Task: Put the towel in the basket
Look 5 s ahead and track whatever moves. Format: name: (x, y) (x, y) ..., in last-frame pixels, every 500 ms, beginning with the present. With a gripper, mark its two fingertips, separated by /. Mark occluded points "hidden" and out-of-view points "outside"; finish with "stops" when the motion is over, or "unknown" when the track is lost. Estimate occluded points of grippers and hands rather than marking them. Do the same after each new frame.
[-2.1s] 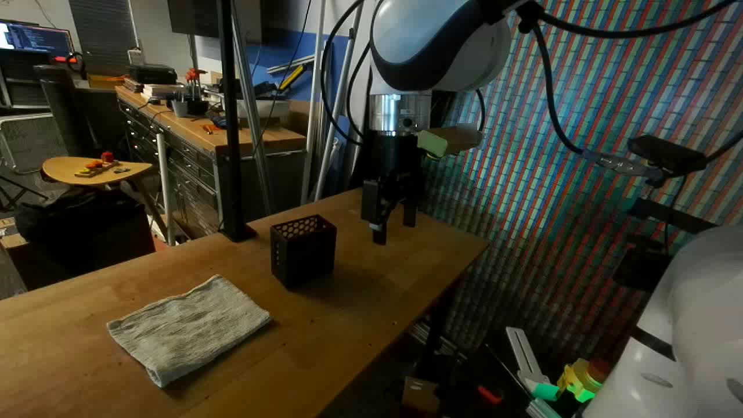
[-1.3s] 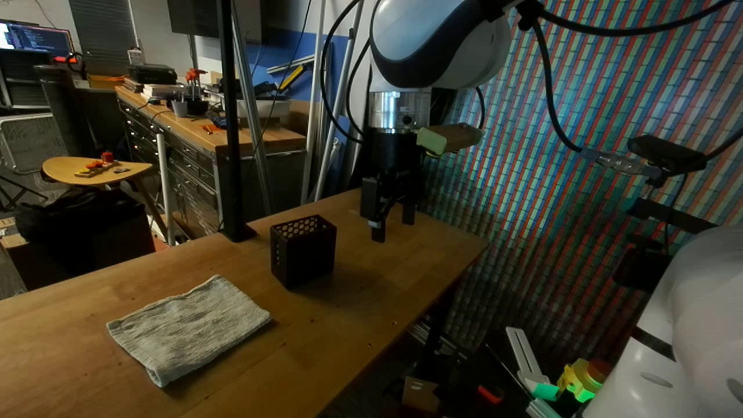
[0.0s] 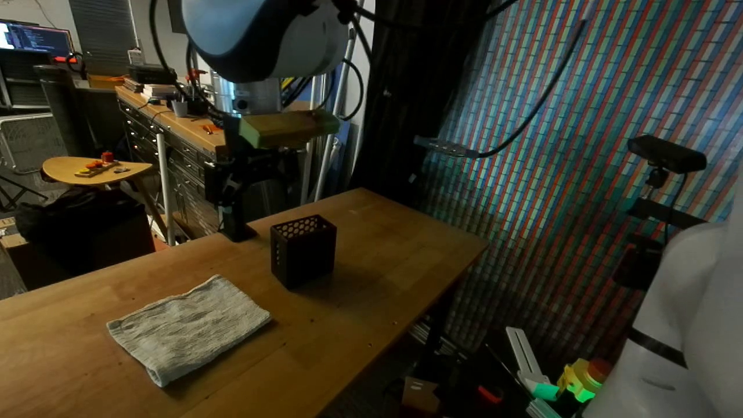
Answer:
light grey towel: (188, 329) (188, 329) (188, 329) (188, 329) (188, 329) (188, 331) (188, 334) (186, 333) (178, 322) (201, 280) (265, 236)
gripper: (283, 206)/(239, 223) (232, 204)/(187, 223) (208, 236)/(164, 258) (205, 261)/(166, 286) (206, 280)/(168, 306) (208, 304)/(172, 332) (203, 321)/(177, 343) (183, 325)/(178, 329) (168, 300)/(165, 302) (187, 255)/(184, 257) (255, 214)/(253, 215)

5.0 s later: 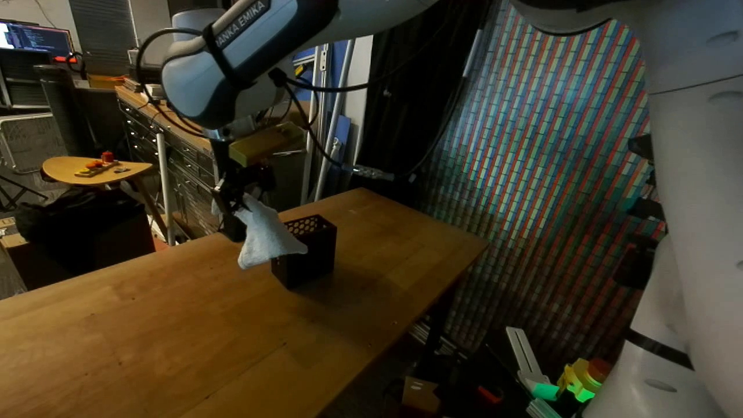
light grey towel: (265, 236) (300, 223) (305, 226) (304, 231) (304, 232) (302, 233) (298, 233) stops
gripper: (255, 214)/(253, 215) (308, 203)/(306, 204) (313, 205)/(311, 206) (302, 227)/(300, 228) (299, 236)/(297, 237) (295, 241)/(293, 242) (292, 242)/(285, 245) (297, 220)/(275, 231) (286, 205)/(258, 221) (287, 202)/(272, 212) (285, 197)/(283, 198)

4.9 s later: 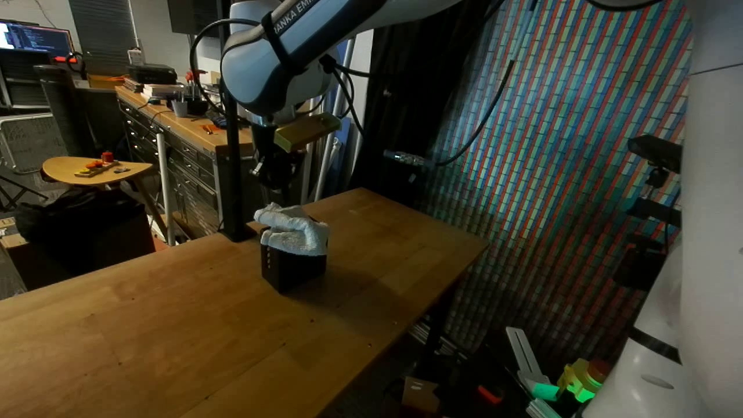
light grey towel: (294, 231) (294, 231) (294, 232) (294, 233) (292, 235) (287, 236) (283, 237) stops
black perforated basket: (293, 255) (293, 255) (293, 255) (293, 255) (291, 256) (287, 257) (282, 258) stops
gripper: (286, 198)/(283, 200) (287, 202)/(284, 204) (291, 221)/(289, 223) (291, 233)/(289, 234) (289, 240)/(287, 241) (282, 250)/(280, 252) (277, 251)/(275, 253) (271, 242)/(269, 244) (275, 218)/(272, 220) (296, 201)/(290, 205) (308, 199)/(287, 214)

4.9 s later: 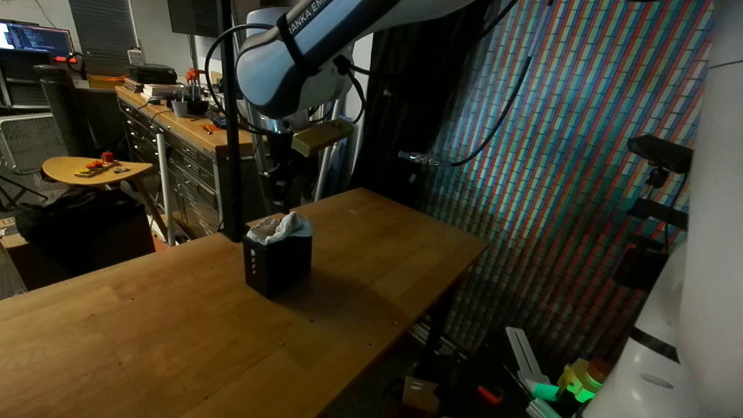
light grey towel: (279, 236) (279, 236) (279, 236) (279, 236) (279, 237) (274, 235) (270, 237) (268, 247) (263, 258) (258, 270) (259, 269)
black perforated basket: (277, 259) (277, 259) (277, 259) (277, 259) (277, 259) (276, 259) (274, 258) (272, 259) (266, 264) (259, 268) (260, 267)
gripper: (307, 198)/(287, 211) (316, 212)/(292, 229) (310, 223)/(301, 229) (309, 223)/(295, 233) (302, 231)/(300, 233) (289, 215)/(287, 217) (271, 223)/(268, 225) (269, 236)/(266, 238) (260, 273)/(258, 275) (259, 277)/(256, 279) (265, 262)/(256, 267)

